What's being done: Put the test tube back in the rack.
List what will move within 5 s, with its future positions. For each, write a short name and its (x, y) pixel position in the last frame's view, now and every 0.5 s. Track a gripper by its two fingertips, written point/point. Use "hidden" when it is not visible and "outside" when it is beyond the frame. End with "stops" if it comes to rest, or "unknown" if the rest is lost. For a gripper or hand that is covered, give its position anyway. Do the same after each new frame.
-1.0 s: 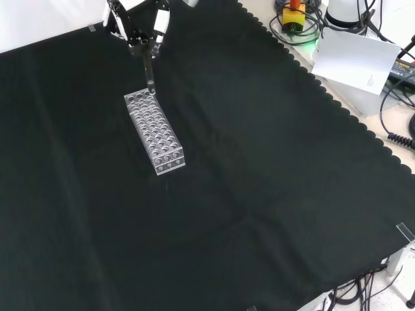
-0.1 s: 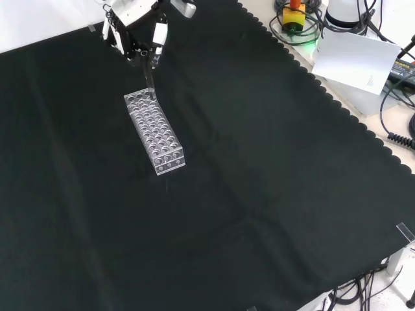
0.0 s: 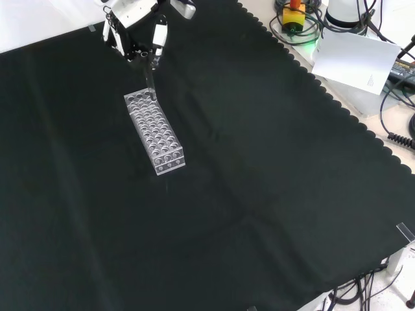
clear test tube: (149, 78) (152, 83) (156, 87) (158, 93) (159, 96) (159, 97) (157, 98) (157, 100) (158, 102) (160, 105) (161, 109)
robot gripper: (137, 65)/(154, 67) (139, 69)/(156, 71) (143, 74)/(159, 76) (146, 80)/(162, 81) (147, 83)/(163, 84) (147, 85)/(162, 86) (146, 85)/(161, 87) (145, 89)/(160, 90) (147, 90)/(161, 92) (150, 94)/(164, 95) (152, 98)/(167, 98)

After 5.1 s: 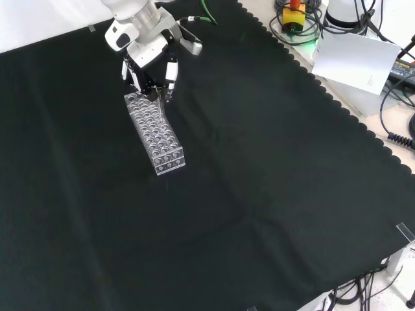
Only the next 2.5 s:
clear test tube: (161, 110) (162, 111) (164, 114) (166, 118) (165, 121) (162, 123)
robot gripper: (153, 98)/(167, 99) (155, 101)/(169, 101) (158, 105)/(171, 105) (161, 110)/(173, 110) (155, 114)/(175, 111) (134, 115)/(174, 106)

